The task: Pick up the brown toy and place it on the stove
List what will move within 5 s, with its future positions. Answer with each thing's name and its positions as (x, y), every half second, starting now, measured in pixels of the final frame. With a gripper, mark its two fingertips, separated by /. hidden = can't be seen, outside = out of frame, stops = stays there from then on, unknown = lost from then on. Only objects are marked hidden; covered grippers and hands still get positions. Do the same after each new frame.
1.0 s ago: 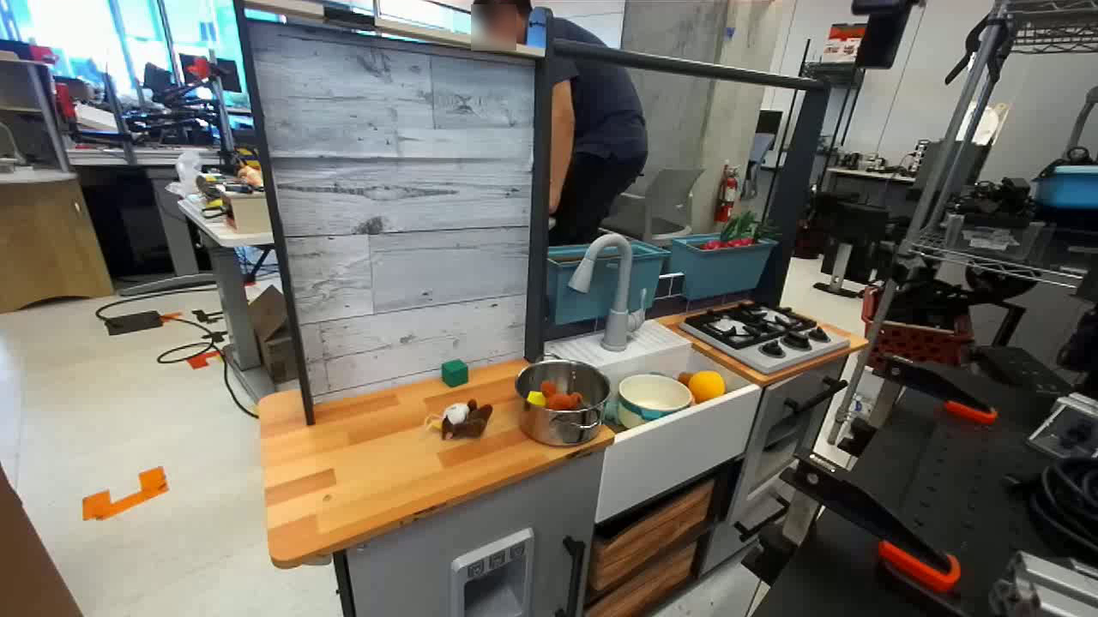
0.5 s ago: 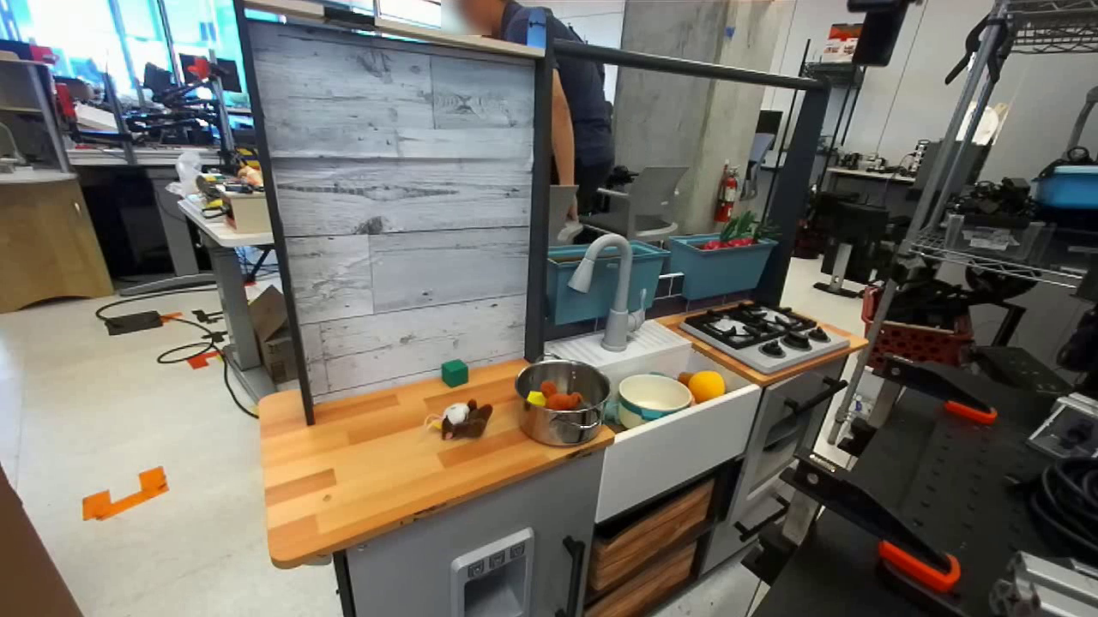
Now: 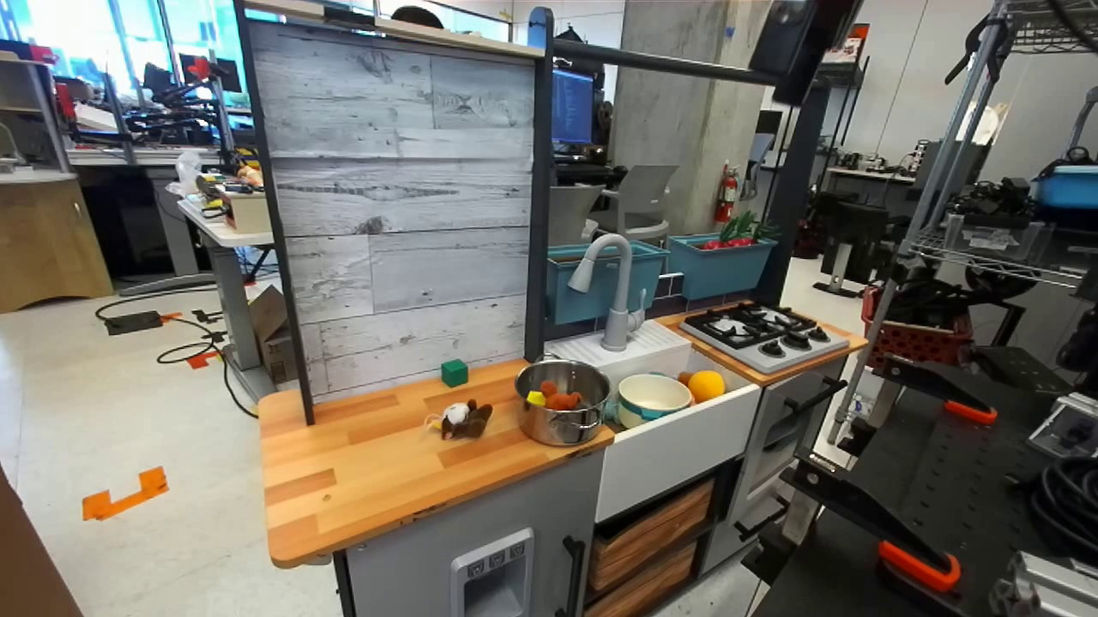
brown and white plush toy: (463, 420) (463, 420) (463, 420) (463, 420) (463, 420) (462, 420) (458, 421) (454, 421) (446, 411) (435, 395) (433, 372)
steel pot: (561, 403) (561, 403) (561, 403) (561, 403) (561, 403) (557, 399) (547, 392) (538, 387) (526, 405) stops
orange and yellow toy: (554, 399) (554, 399) (554, 399) (554, 399) (554, 399) (548, 398) (536, 394) (524, 392) (516, 404) stops
gripper: (785, 104)/(767, 80) (655, 265)/(612, 286) (553, 316)/(495, 337) (499, 360)/(439, 380) (496, 377)/(437, 397) (502, 394)/(445, 415) (489, 413)/(440, 432) (469, 423)/(453, 430) (458, 416)/(452, 418) (447, 402)/(441, 404) (438, 378)/(432, 380)

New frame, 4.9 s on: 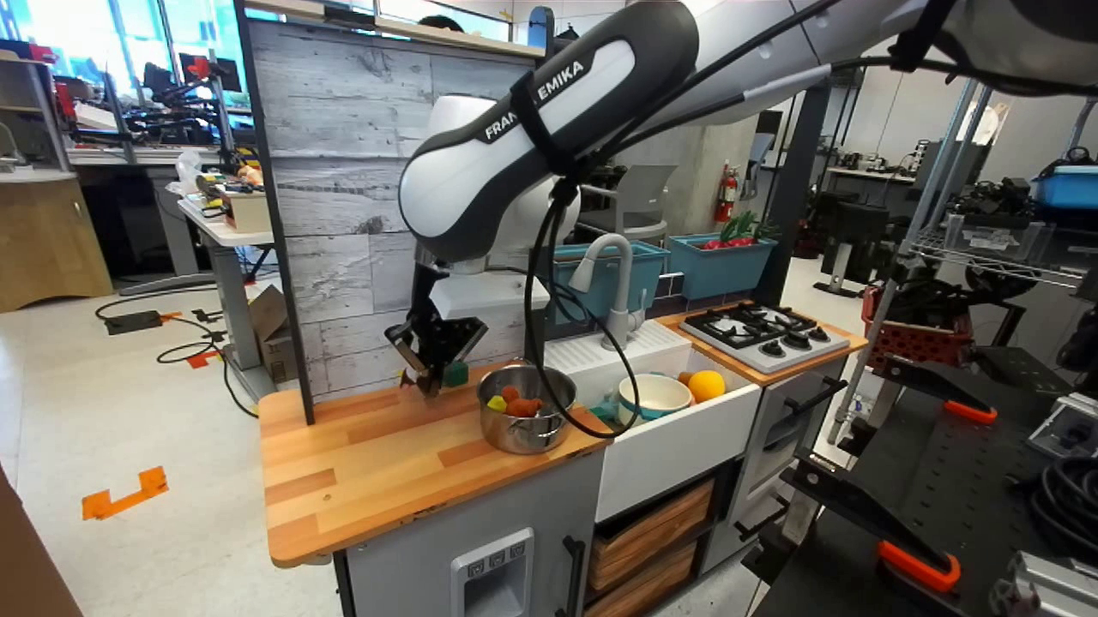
brown and white plush toy: (425, 379) (454, 356) (503, 355) (613, 353) (683, 329) (743, 310) (759, 306) (767, 312) (770, 323) stops
gripper: (436, 384)/(430, 386) (464, 361)/(458, 362) (514, 357)/(508, 359) (634, 358)/(628, 359) (713, 332)/(707, 332) (744, 303)/(739, 302) (741, 286)/(737, 285) (760, 302)/(757, 301) (779, 311)/(763, 303) stops

